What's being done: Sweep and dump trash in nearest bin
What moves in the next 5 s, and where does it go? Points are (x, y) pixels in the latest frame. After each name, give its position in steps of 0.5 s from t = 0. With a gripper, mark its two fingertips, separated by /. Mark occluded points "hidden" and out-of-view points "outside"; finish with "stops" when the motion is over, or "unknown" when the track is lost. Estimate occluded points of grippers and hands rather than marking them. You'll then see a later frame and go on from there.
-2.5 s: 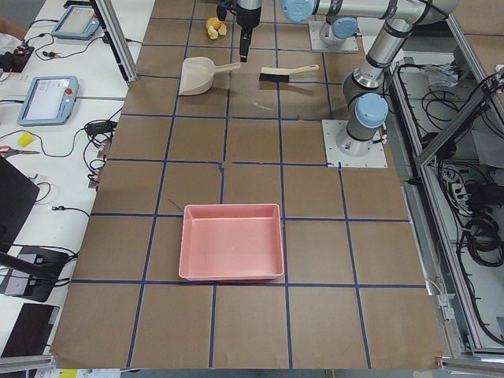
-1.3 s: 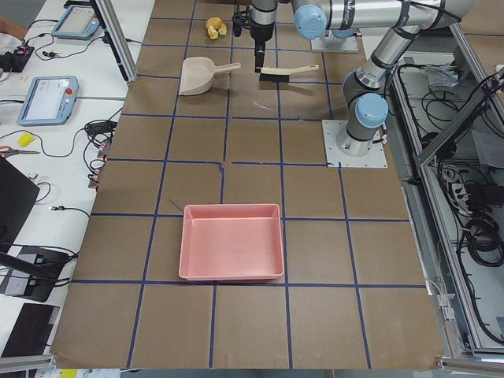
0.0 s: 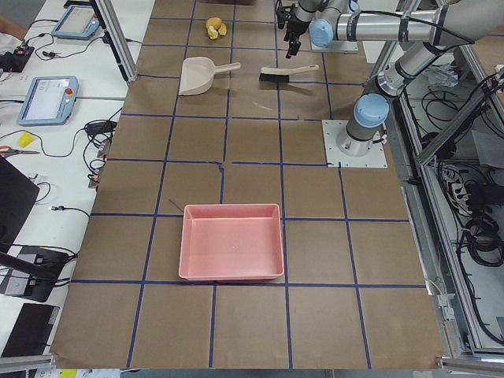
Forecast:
beige hand brush with black bristles: (283, 73) (283, 73) (283, 73) (283, 73) (283, 73) (283, 73) (283, 72) (283, 71) (279, 68) (275, 65) (271, 62)
robot's left gripper: (287, 59)/(285, 43) (294, 64)/(291, 50) (300, 68)/(298, 56) (304, 72)/(303, 60) (303, 72)/(303, 60) (304, 74)/(304, 62) (305, 76)/(305, 65) (303, 73)/(304, 68) (302, 69)/(303, 65) (304, 58)/(304, 55) (297, 56)/(297, 52)
robot's right gripper: outside outside outside outside (210, 6)/outside (206, 18)/(208, 9) (204, 30)/(206, 21) (204, 34)/(207, 25) (207, 42)/(208, 32) (211, 50)/(212, 40) (215, 61)/(217, 51)

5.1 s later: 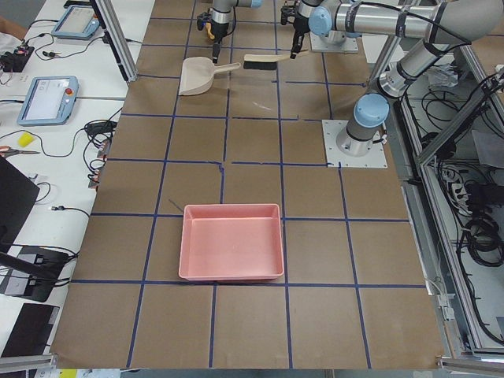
beige hand brush with black bristles: (269, 61) (246, 80) (233, 93) (227, 101) (222, 104) (221, 101) (219, 98) (209, 79) (207, 61) (209, 44) (216, 38)
beige dustpan: (202, 75) (202, 75) (202, 75) (202, 75) (200, 70) (197, 57) (193, 45) (199, 22) hidden hidden hidden
robot's left gripper: (292, 59)/(292, 56) (268, 79)/(268, 75) (254, 98)/(254, 93) (248, 103)/(248, 98) (246, 103)/(247, 98) (243, 100)/(244, 95) (243, 99)/(243, 94) (233, 83)/(233, 79) (223, 56)/(223, 52) (229, 45)/(230, 41) (238, 39)/(239, 36)
robot's right gripper: (216, 65)/(218, 55) (220, 74)/(222, 63) (225, 77)/(226, 67) (229, 76)/(230, 65) (231, 74)/(232, 66) (230, 71)/(230, 67) (223, 46)/(223, 42) (228, 9)/(226, 6) outside outside outside

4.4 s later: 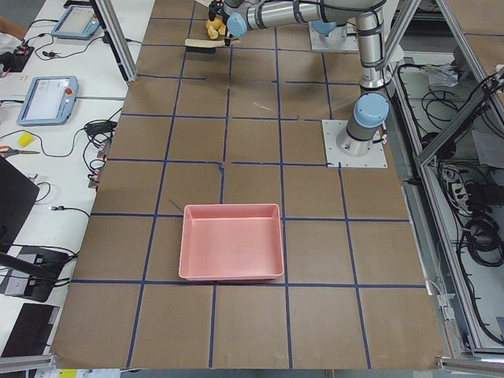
beige hand brush with black bristles: (208, 45) (215, 38) (222, 34) (225, 33) (225, 28) (224, 18) (221, 6) (223, 9) (221, 22) (222, 23) (224, 16)
beige dustpan: hidden hidden (217, 7) (219, 13) (219, 15) stops
orange bread roll: (213, 24) (213, 24) (213, 24) (213, 23) (210, 18) stops
pale yellow oval lump: (213, 33) (212, 32) (212, 31) (211, 31) hidden hidden (213, 24) stops
robot's left gripper: (228, 46)/(229, 42) (238, 40)/(238, 36) (240, 35)/(241, 32) (242, 37)/(242, 34) (242, 32)/(242, 28) (240, 22)/(241, 18) (238, 9)/(239, 5) (243, 8)/(244, 4) (237, 25)/(238, 22) (240, 30)/(241, 27) (247, 26)/(248, 22)

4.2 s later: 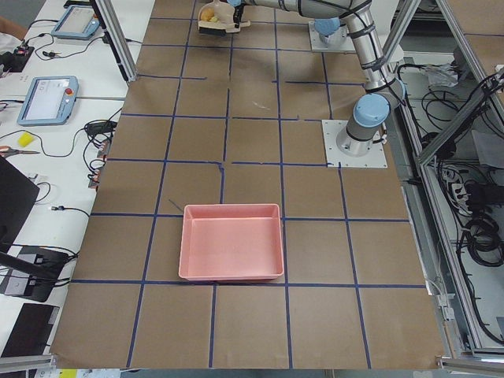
beige hand brush with black bristles: (220, 28) (223, 20) (225, 13) (228, 6) (222, 10) (226, 31) (232, 54) (247, 65) (261, 72) (267, 71) (271, 71)
robot's left gripper: (237, 29)/(238, 26) (243, 29)/(244, 26) (247, 22)/(248, 19) (247, 9)/(248, 5) (243, 9)/(244, 5) (228, 28)/(230, 24) (250, 50)/(251, 47) (274, 66)/(274, 62) (283, 67)/(282, 63) (289, 67)/(289, 63) (295, 75)/(295, 71)

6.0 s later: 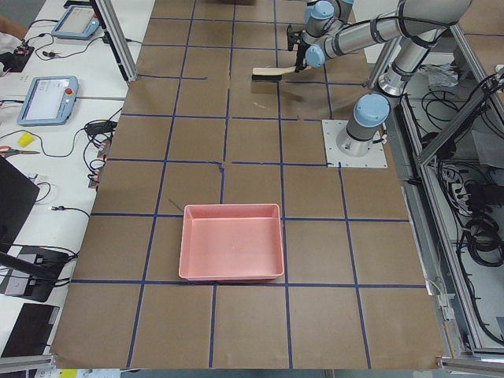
beige dustpan: hidden hidden hidden hidden hidden hidden hidden hidden (212, 4) (204, 11) (202, 26)
robot's left gripper: (296, 73)/(296, 69) (297, 74)/(296, 70) (296, 76)/(295, 72) (296, 76)/(296, 72) (298, 76)/(298, 72) (302, 73)/(302, 70) (304, 75)/(304, 71) (304, 75)/(304, 71) (304, 75)/(304, 71) (304, 75)/(304, 64) (295, 63)/(298, 52)
robot's right gripper: outside outside outside outside outside outside outside outside outside outside (229, 12)/(229, 9)

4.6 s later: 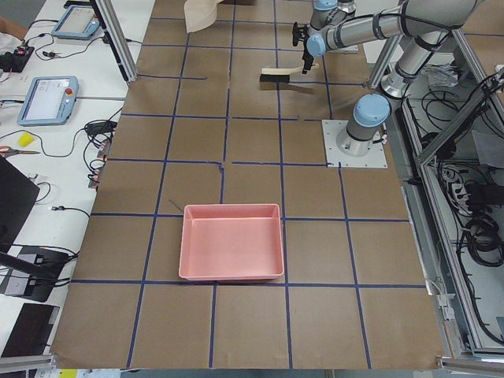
beige dustpan: (203, 12) (202, 29) (201, 45) (200, 59) (201, 64) (202, 69) stops
robot's left gripper: (304, 74)/(304, 61) (292, 61)/(296, 50) (270, 66)/(274, 54) (252, 74)/(256, 59) (248, 77)/(251, 61) (245, 76)/(248, 60) (245, 74)/(248, 58) (244, 73)/(247, 57) stops
robot's right gripper: outside (229, 15)/(229, 12) (228, 34)/(228, 31) (230, 56)/(230, 52) (231, 65)/(231, 60) (231, 66)/(231, 62) (231, 67)/(231, 55) (225, 44)/(227, 33) outside outside outside

